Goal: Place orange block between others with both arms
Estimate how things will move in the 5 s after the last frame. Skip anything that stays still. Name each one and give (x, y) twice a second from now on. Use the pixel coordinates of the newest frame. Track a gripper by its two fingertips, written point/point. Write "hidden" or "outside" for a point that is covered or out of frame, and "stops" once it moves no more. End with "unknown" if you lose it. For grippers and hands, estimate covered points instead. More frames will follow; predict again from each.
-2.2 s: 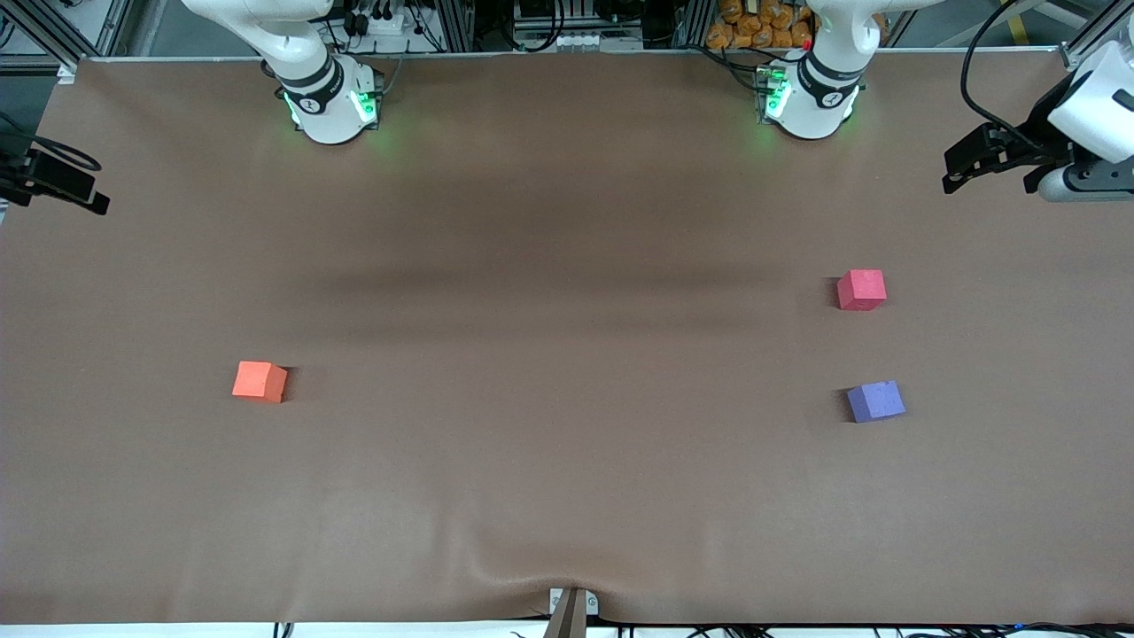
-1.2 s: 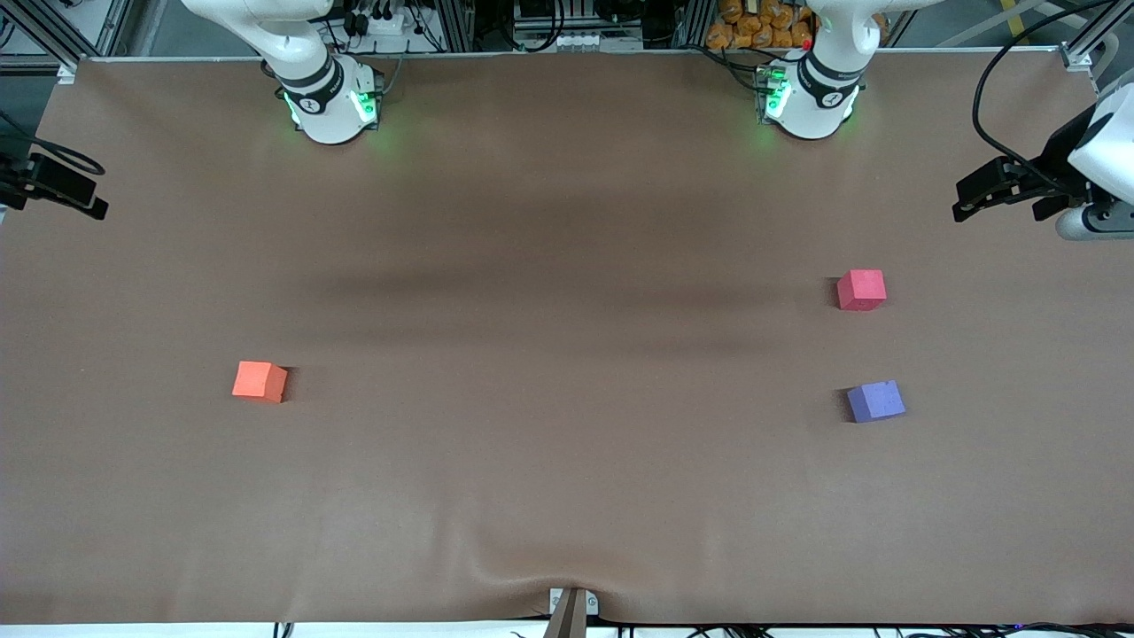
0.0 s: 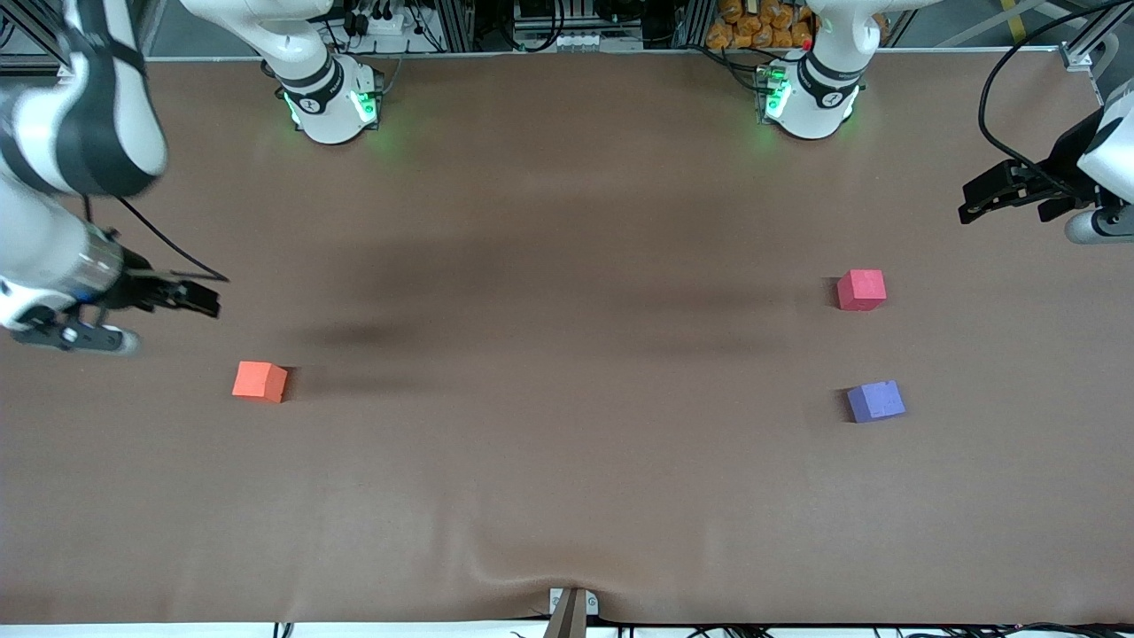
orange block: (260, 381) (260, 381) (261, 381) (262, 381) (263, 381) (266, 381) (313, 373) (387, 363) (474, 345) (553, 329) (583, 335)
robot's right gripper: (153, 305)/(212, 310) (211, 366)/(261, 371) (219, 388)/(267, 391) (231, 385)/(278, 388) (247, 385)/(274, 386) (251, 386)/(279, 384) (297, 380)/(325, 374) (376, 370)/(402, 360) (456, 347)/(484, 342) (548, 323)/(574, 323) (571, 335)/(597, 336)

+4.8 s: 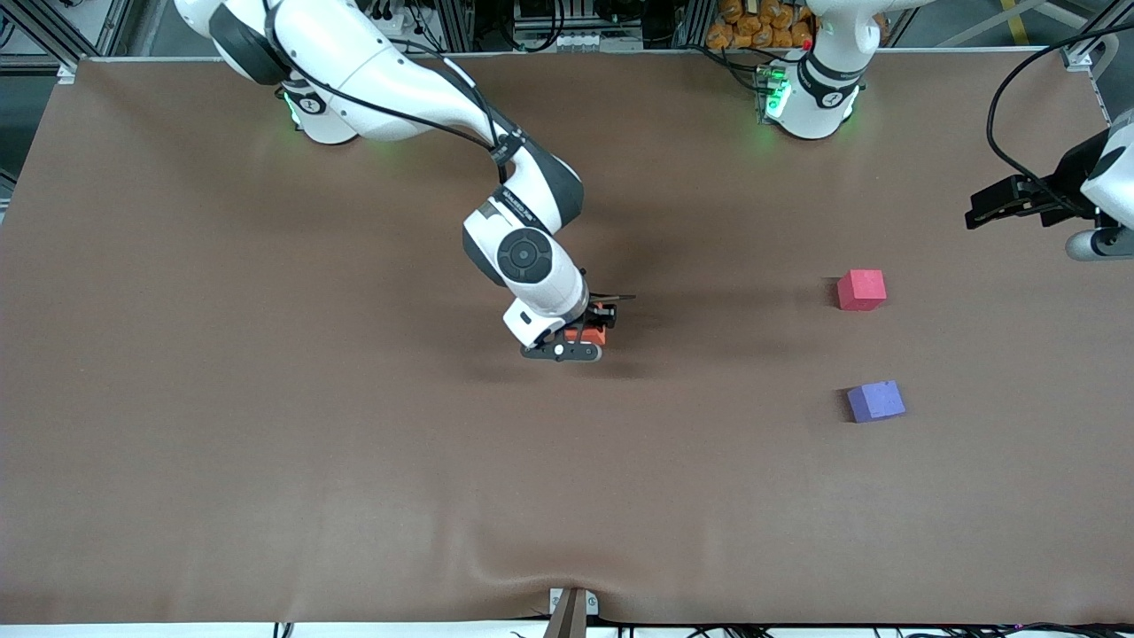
robot's left gripper: (970, 223)/(1040, 220) (929, 234)/(998, 236) (847, 283)/(912, 293) (745, 325)/(804, 341) (632, 339)/(686, 346) (583, 352)/(635, 349) (564, 355)/(614, 349) (551, 350)/(599, 346) (555, 350)/(602, 346) (563, 349)/(590, 347) (630, 350)/(660, 346)
robot's right gripper: (572, 326)/(598, 327) (567, 343)/(593, 343) (556, 349)/(593, 350) (544, 344)/(592, 345) (485, 352)/(539, 356) (367, 363)/(424, 359) (252, 341)/(310, 340) (147, 318)/(207, 318) (69, 254)/(139, 256) (30, 220)/(105, 222) (30, 215)/(105, 218)

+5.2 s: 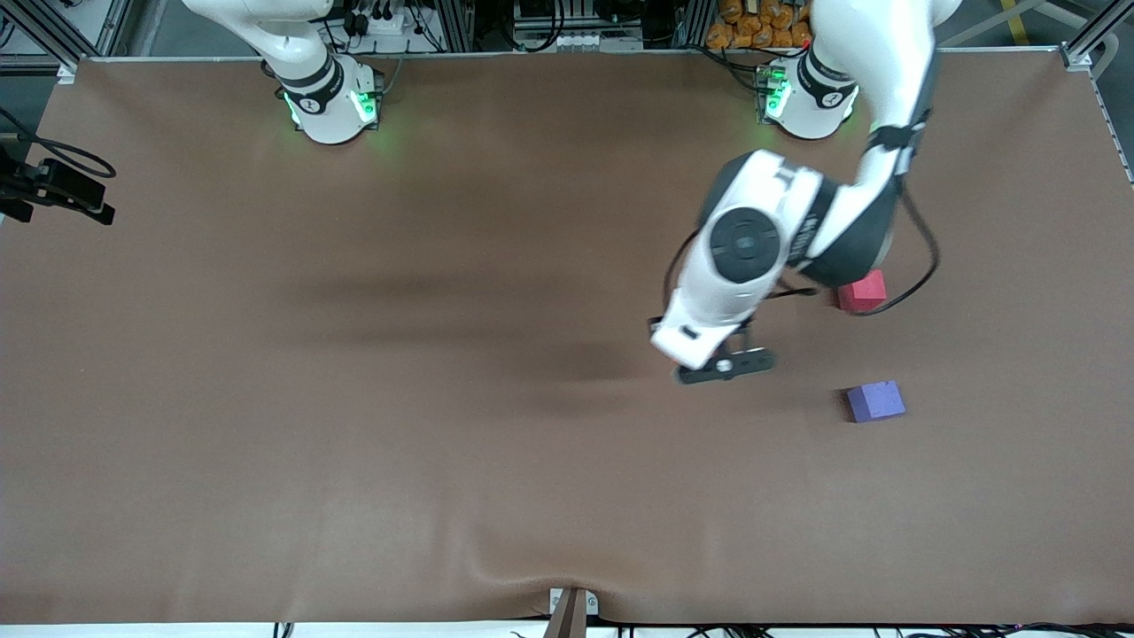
orange block: hidden (815, 327) (880, 335) (886, 345) (869, 351) stops
robot's left gripper: (674, 340)/(705, 334) (825, 323)/(857, 319) (873, 333)/(901, 330) (876, 345)/(904, 342) (858, 351)/(885, 351) (857, 347)/(884, 348) (864, 345)/(891, 345) (858, 345)/(884, 346) (856, 345)/(887, 345) (861, 350)/(910, 351) (898, 348)/(954, 348)
robot's right gripper: (34, 216)/(109, 218) (66, 192)/(141, 193) (98, 174)/(175, 175) (84, 181)/(161, 184) (97, 175)/(173, 176) (66, 184)/(142, 187) (1, 217)/(79, 211) outside/(68, 226) outside/(52, 229) outside/(66, 220) (35, 202)/(107, 208)

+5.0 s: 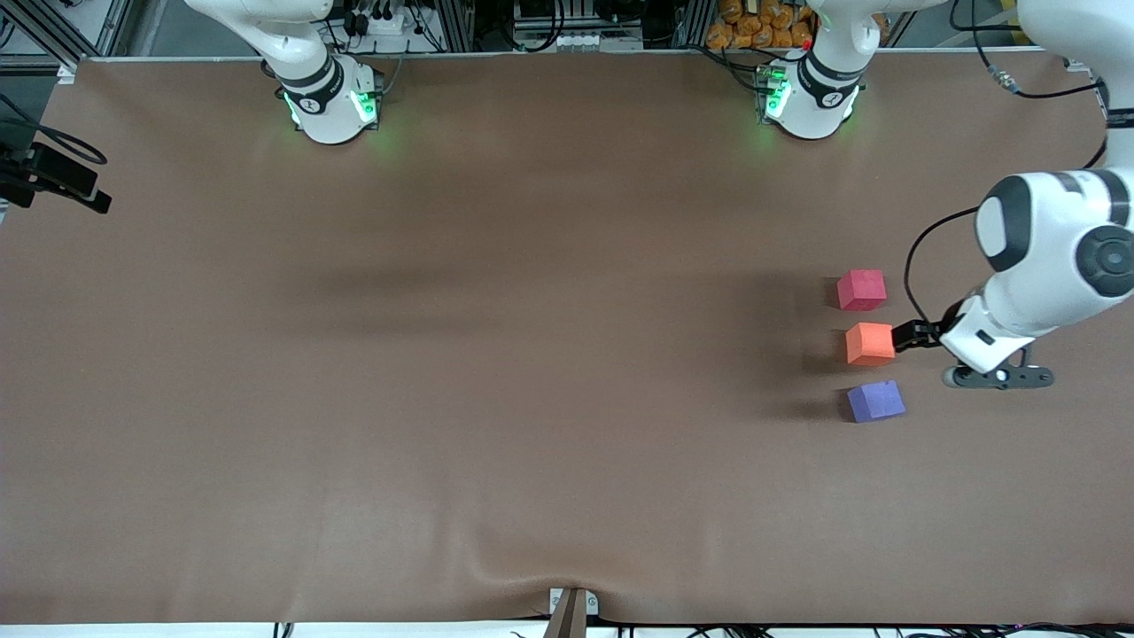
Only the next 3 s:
robot's left gripper: (902, 348)/(957, 348) (965, 344)/(1029, 341) (1006, 318)/(1075, 312) (1015, 281)/(1087, 276) (1027, 256)/(1103, 252) (993, 229)/(1068, 229) (981, 211)/(1055, 211)

